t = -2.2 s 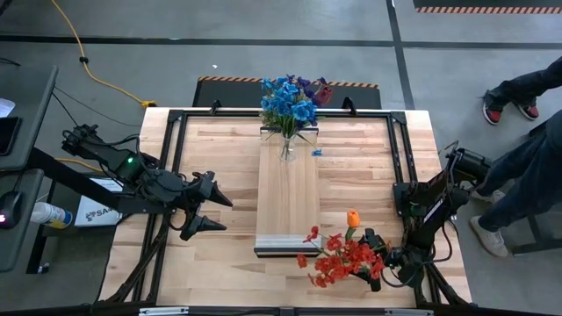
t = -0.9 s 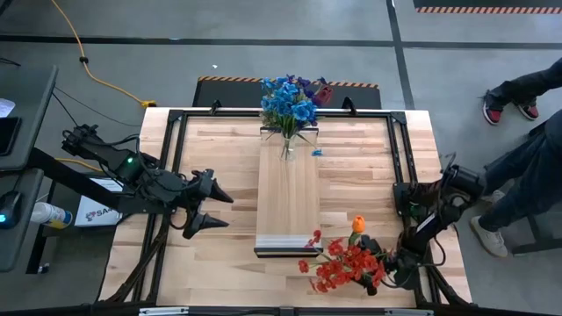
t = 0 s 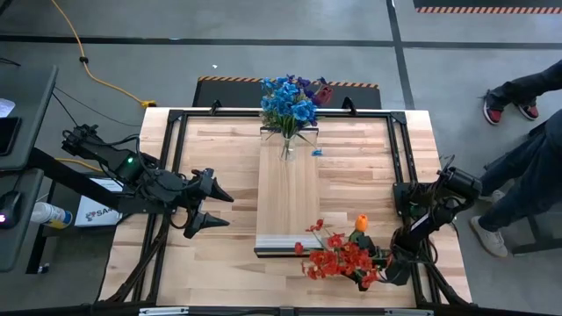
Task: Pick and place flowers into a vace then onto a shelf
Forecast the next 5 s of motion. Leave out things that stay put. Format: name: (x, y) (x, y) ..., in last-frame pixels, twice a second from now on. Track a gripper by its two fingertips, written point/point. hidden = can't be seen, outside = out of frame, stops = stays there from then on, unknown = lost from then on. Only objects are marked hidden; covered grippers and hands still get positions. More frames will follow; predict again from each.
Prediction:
glass vase with red and orange flowers: (339, 257) (339, 257) (339, 255) (338, 250) (351, 236) (361, 236) (372, 235) (384, 228) (402, 211) (403, 193) (385, 181)
robot's right gripper: (332, 271)/(332, 253) (332, 269)/(332, 250) (331, 268)/(332, 249) (332, 265)/(332, 252) (337, 264)/(337, 254) (337, 264)/(338, 255) (340, 268)/(340, 258) (356, 256)/(357, 244) (366, 230)/(370, 218) (360, 211)/(366, 199) (346, 205)/(350, 194)

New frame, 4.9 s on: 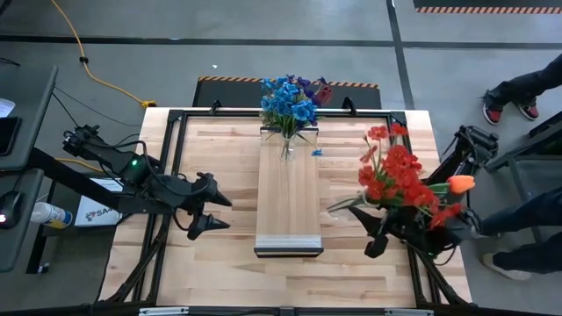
glass vase with red and orange flowers: (394, 183) (346, 172) (310, 170) (298, 182) (286, 194) (279, 201) (277, 205) (285, 205) stops
robot's left gripper: (231, 206)/(229, 228) (220, 205)/(221, 226) (214, 202)/(217, 223) (213, 202)/(216, 223) (206, 199)/(210, 220) stops
robot's right gripper: (351, 204)/(356, 194) (317, 203)/(320, 193) (298, 202)/(301, 192) (278, 213)/(281, 201) (283, 214)/(287, 203) (282, 219)/(287, 208) (281, 222)/(286, 211) (286, 219)/(292, 209) (284, 220)/(290, 210) (281, 221)/(287, 212) (283, 220)/(291, 208)

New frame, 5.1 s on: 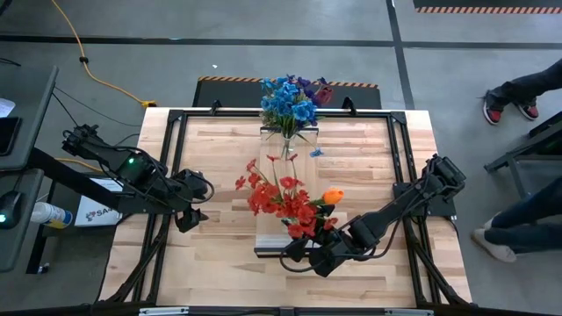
robot's left gripper: (204, 199)/(208, 220) (204, 199)/(208, 220) (204, 199)/(208, 220) (204, 199)/(208, 220) (204, 199)/(208, 220) (204, 199)/(208, 220) (204, 199)/(208, 219) (202, 201)/(206, 221) (198, 201)/(199, 222) (196, 197)/(188, 220) (185, 183)/(173, 205)
robot's right gripper: (283, 219)/(290, 209) (283, 224)/(292, 209) (283, 226)/(293, 210) (283, 228)/(293, 212) (284, 229)/(293, 213) (287, 231)/(296, 214) (312, 237)/(321, 221) (328, 236)/(336, 218) (352, 239)/(357, 219) (359, 232)/(363, 212) (371, 209)/(375, 189)

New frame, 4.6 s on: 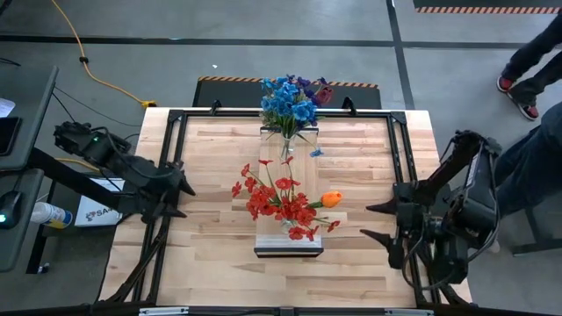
robot's left gripper: (195, 196)/(186, 218) (182, 180)/(169, 202) (175, 177)/(159, 198) (183, 194)/(163, 213) (193, 202)/(174, 221) (194, 205)/(174, 225) (193, 202)/(174, 222) (195, 205)/(175, 225) (204, 212)/(185, 232) (210, 212)/(193, 232) (211, 211)/(195, 232)
robot's right gripper: (361, 228)/(365, 208) (373, 207)/(377, 187) (380, 199)/(383, 178) (371, 203)/(372, 187) (364, 218)/(360, 202) (352, 203)/(347, 186) (358, 194)/(352, 178) (369, 198)/(360, 182) (366, 200)/(358, 184) (359, 195)/(354, 179) (357, 188)/(353, 172)

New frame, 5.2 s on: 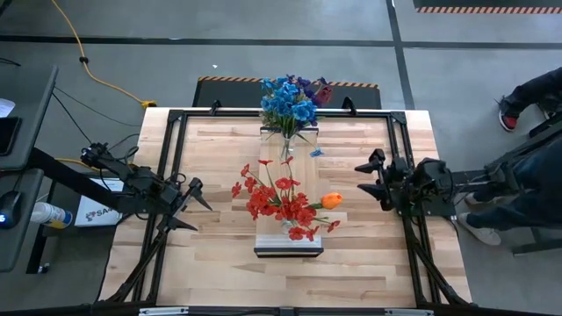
robot's left gripper: (210, 211)/(194, 232) (205, 206)/(189, 228) (207, 210)/(191, 231) (212, 207)/(197, 229) (213, 204)/(196, 224) (219, 196)/(206, 217) (221, 191)/(210, 213) stops
robot's right gripper: (357, 186)/(353, 170) (371, 181)/(366, 164) (368, 181)/(363, 165) (367, 182)/(362, 166) (367, 183)/(362, 167) (362, 179)/(360, 163) (359, 176)/(358, 160) stops

